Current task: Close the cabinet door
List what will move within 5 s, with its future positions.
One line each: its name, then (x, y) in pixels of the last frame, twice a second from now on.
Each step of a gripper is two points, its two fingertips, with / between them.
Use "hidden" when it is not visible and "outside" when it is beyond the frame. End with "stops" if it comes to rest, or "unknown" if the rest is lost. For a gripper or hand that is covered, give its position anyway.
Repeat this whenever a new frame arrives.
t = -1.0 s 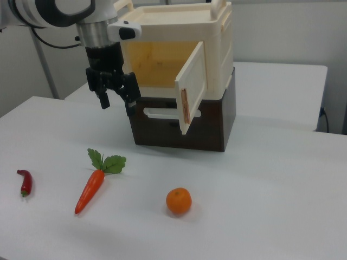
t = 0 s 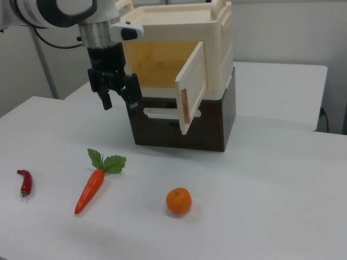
cream cabinet door: (192, 86) (192, 86) (192, 86) (192, 86) (192, 86) (192, 86) (192, 86) (192, 86) (185, 84) (178, 83) (172, 81)
gripper: (133, 116)/(110, 109) (127, 118)/(118, 115) (123, 117)/(122, 117) (125, 117)/(125, 117) (125, 117)/(125, 117) (129, 119)/(129, 119) (145, 128)/(145, 128) (171, 131)/(171, 131) (199, 124)/(199, 124) (200, 116)/(200, 117) (171, 103)/(171, 103)

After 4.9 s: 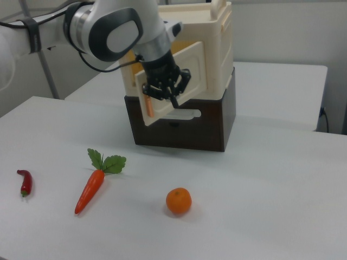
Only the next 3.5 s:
cream cabinet door: (172, 82) (168, 75) (166, 69) (167, 66) stops
gripper: (178, 106)/(177, 106) (152, 96)/(151, 96) (147, 82)/(146, 82) (149, 70)/(148, 69) (149, 69)/(148, 69) (137, 95)/(136, 94) (132, 113)/(119, 107) (131, 114)/(111, 105)

